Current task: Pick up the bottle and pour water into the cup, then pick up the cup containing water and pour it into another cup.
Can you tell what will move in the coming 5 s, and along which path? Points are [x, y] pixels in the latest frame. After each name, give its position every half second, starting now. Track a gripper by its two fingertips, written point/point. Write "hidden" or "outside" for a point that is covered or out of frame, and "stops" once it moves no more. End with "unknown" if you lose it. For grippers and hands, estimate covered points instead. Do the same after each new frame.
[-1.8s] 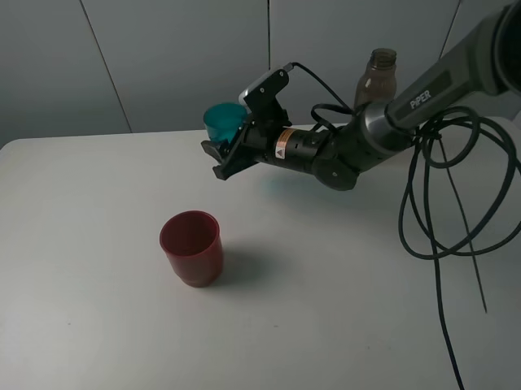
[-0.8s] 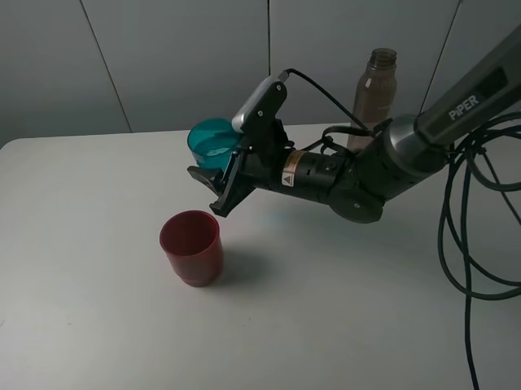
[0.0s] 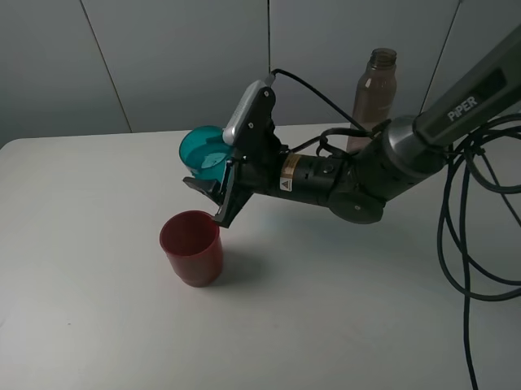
teal translucent cup: [211, 158] [209, 162] [206, 165] [208, 163] [208, 161] [208, 157] [208, 154] [202, 158] [196, 162] [196, 152] [231, 136]
black robot gripper: [184, 180]/[217, 149] [190, 187]/[210, 145] [197, 190]/[198, 140] [206, 186]/[198, 135] [212, 180]/[197, 132] [216, 173]/[193, 131] [220, 166]/[189, 129] [216, 166]/[180, 136] [210, 167]/[170, 144] [191, 167]/[184, 120] [208, 152]/[239, 127]

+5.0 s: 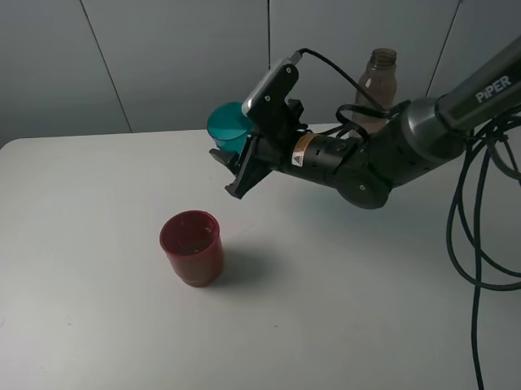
teal translucent cup: [234, 135] [284, 146] [288, 151] [290, 160] [292, 166] stops
black robot gripper: [210, 151]/[243, 128] [256, 149]/[292, 139] [260, 153]/[297, 145] [263, 161]/[299, 152] [267, 171]/[304, 161] [275, 189]/[316, 174] [284, 206]/[328, 187] [347, 152]/[411, 119] outside outside outside

